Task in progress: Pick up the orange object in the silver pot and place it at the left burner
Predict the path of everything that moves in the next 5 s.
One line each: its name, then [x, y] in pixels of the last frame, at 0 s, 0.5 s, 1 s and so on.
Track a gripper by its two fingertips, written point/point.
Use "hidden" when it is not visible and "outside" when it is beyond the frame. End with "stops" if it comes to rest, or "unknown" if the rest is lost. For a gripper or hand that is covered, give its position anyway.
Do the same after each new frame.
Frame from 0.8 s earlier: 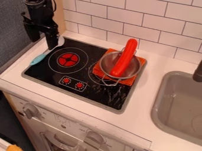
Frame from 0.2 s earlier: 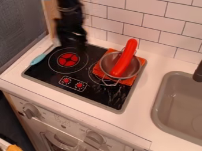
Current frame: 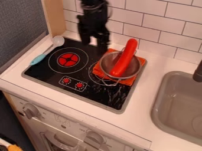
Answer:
orange-red sausage: [125, 58] [125, 58] [125, 58] [123, 58] [124, 59] [111, 40] [79, 36] [61, 42] [64, 48] [65, 49] [61, 51]
black robot gripper: [86, 44]/[103, 52] [101, 51]/[118, 61] [113, 55]/[129, 65] [110, 62]/[124, 70] [110, 66]/[122, 73] [97, 48]/[108, 54] [68, 43]/[79, 49] [50, 49]/[61, 55] [53, 54]/[63, 60] [53, 55]/[66, 62] [51, 41]/[69, 49]

